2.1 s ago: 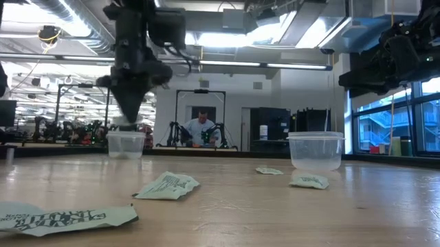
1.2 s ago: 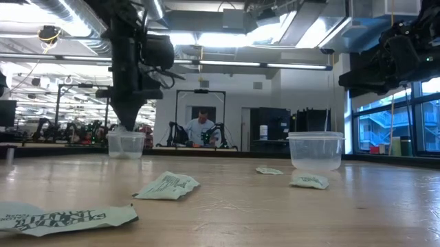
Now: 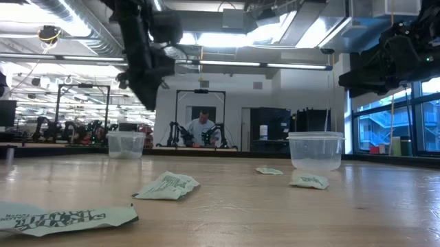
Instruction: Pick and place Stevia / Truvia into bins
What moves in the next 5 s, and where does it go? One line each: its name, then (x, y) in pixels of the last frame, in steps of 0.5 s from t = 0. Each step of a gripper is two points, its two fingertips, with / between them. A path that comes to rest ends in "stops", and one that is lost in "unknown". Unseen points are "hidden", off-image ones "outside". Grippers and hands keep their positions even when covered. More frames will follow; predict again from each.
pale green sweetener packet: (167, 187) (167, 187) (167, 187) (167, 187) (167, 187) (167, 187) (170, 186) (170, 185) (159, 166) (146, 120) (142, 98)
robot's left gripper: (150, 109)/(153, 109) (167, 78)/(166, 74) (195, 64)/(194, 49) (196, 64)/(191, 35) (190, 105)/(182, 88) (186, 126)/(174, 114) (182, 175)/(173, 178) (179, 177)/(173, 179) (172, 180)/(171, 181) (151, 129)/(151, 129) (145, 84)/(145, 84)

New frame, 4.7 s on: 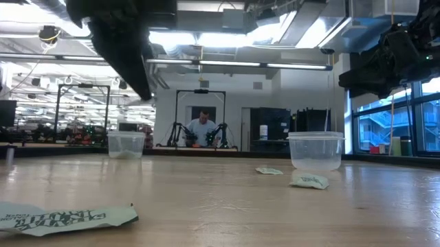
pale green sweetener packet: (141, 102) (142, 95) (126, 121) (127, 131) (126, 142) (125, 147) stops
robot's left gripper: (148, 98)/(148, 98) (147, 91)/(147, 91) (127, 116)/(127, 116) (130, 127)/(130, 127) (128, 128)/(130, 129) (139, 110)/(143, 111) (160, 50)/(156, 39) (127, 40)/(103, 6) (14, 109)/outside outside outside

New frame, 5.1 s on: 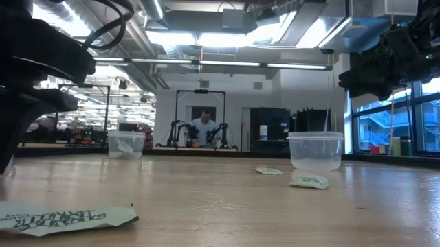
pale green sweetener packet: hidden hidden hidden hidden (129, 105) (128, 119) (128, 131) (128, 142) (128, 145) stops
robot's left gripper: outside outside outside (99, 93)/(99, 93) (125, 101)/(125, 101) (121, 111)/(121, 111) (127, 125)/(127, 125) (126, 128)/(128, 130) (147, 100)/(151, 101) (188, 47)/(183, 27) (111, 48)/outside

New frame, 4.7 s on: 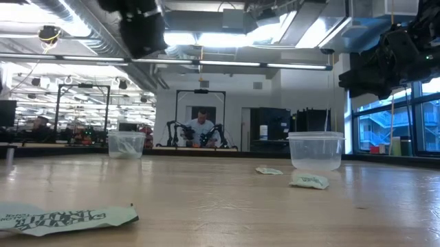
pale green sweetener packet: (60, 219) (60, 219) (60, 219) (60, 219) (60, 219) (60, 219) (59, 223) (54, 230) (62, 234) (57, 232) (51, 215)
robot's left gripper: (164, 45)/(153, 10) (96, 96)/(64, 45) (94, 89)/(40, 43) (32, 177)/outside (19, 196)/outside (18, 219)/outside (9, 226)/outside outside outside outside (35, 178)/(35, 178)

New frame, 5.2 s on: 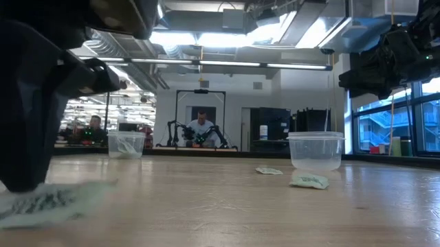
pale green sweetener packet: (48, 204) (103, 67) (124, 76) (135, 92) (130, 117) (127, 139) (126, 144) stops
robot's left gripper: (33, 176)/(33, 176) (85, 55)/(85, 55) (114, 59)/(114, 59) (139, 91)/(139, 91) (129, 119)/(129, 119) (123, 127)/(123, 127) (126, 117)/(128, 119) (151, 65)/(153, 63) (153, 37)/(153, 33) (142, 41)/(141, 37) (124, 24)/(122, 21)
robot's right gripper: (339, 81)/(340, 86) (339, 81)/(340, 86) (339, 81)/(340, 86) (339, 85)/(339, 89) (338, 90)/(338, 94) (338, 90)/(338, 94) (337, 85)/(337, 89) (334, 41)/(331, 46) (298, 52)/(291, 54) (301, 84)/(285, 86) (312, 165)/(296, 164)

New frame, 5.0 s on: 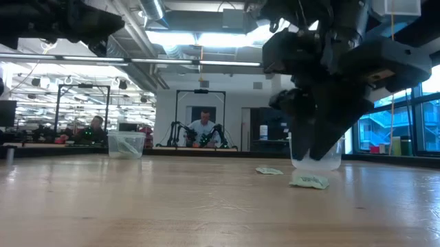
pale green sweetener packet: (309, 181) (305, 180) (300, 179) (300, 176) (284, 78) (311, 108) (311, 129) (315, 152) (316, 158) (317, 163) (317, 163)
robot's right gripper: (312, 165)/(296, 164) (313, 188)/(296, 185) (307, 191)/(301, 190) (304, 186)/(301, 186) (281, 95)/(281, 95) (310, 111)/(310, 111) (314, 132)/(314, 132) (320, 153)/(320, 153) (320, 153)/(320, 152) (313, 131)/(314, 131) (273, 95)/(271, 99)

